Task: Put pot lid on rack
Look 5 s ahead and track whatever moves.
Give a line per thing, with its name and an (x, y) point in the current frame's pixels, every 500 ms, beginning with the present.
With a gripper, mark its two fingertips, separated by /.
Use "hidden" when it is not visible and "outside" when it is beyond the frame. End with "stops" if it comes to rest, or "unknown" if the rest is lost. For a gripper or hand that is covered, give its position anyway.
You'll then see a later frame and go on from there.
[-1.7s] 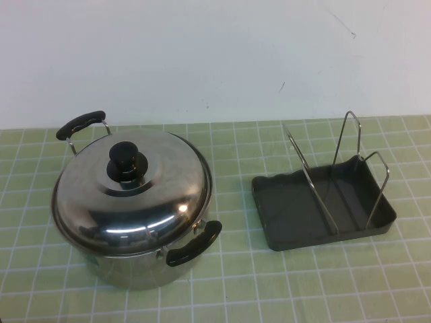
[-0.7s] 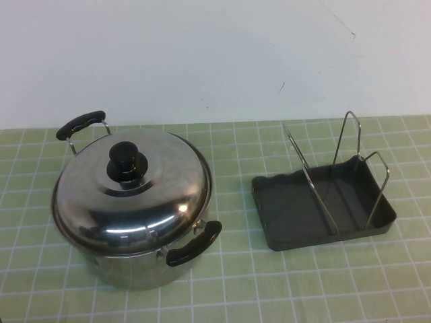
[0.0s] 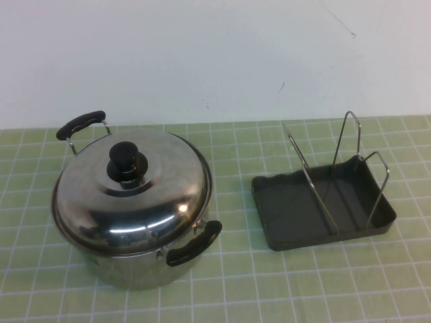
steel pot lid with black knob: (131, 191) (131, 191) (131, 191) (131, 191) (131, 190) (139, 157) (182, 107) (260, 102) (337, 97) (405, 86) (396, 100)
robot's left gripper: outside outside outside (90, 109)/(132, 125) (118, 143)/(149, 155) (127, 118)/(146, 125) outside/(155, 11) outside/(287, 4) (336, 4)/(380, 37) (327, 22)/(405, 80) (261, 117)/(268, 123)
robot's right gripper: outside outside outside outside outside outside outside outside outside outside (423, 77)/(425, 77)

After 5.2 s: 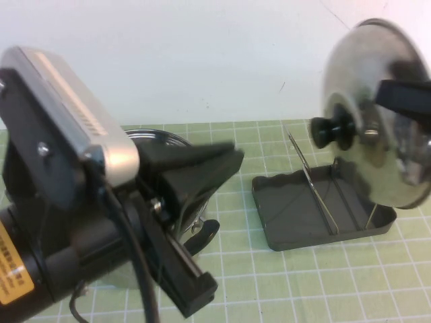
steel pot lid with black knob: (376, 114) (350, 125) (335, 144) (339, 151) stops
robot's left gripper: (238, 156)/(238, 156) (221, 210)/(221, 210) (216, 222)/(216, 223) (204, 229)/(204, 230) (46, 181)/(46, 181) outside (34, 267)/(34, 267) (98, 313)/(98, 313) (98, 313)/(98, 313) (66, 304)/(67, 304) outside
robot's right gripper: (381, 88)/(383, 88) (340, 106)/(343, 105) (322, 133)/(324, 132) (328, 119)/(348, 108) (413, 26)/(422, 16) outside outside outside outside stops

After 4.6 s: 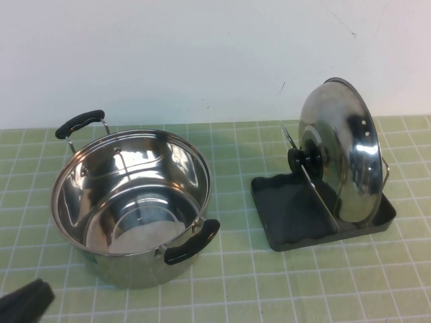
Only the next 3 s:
robot's left gripper: (42, 295)/(42, 295) outside outside stops

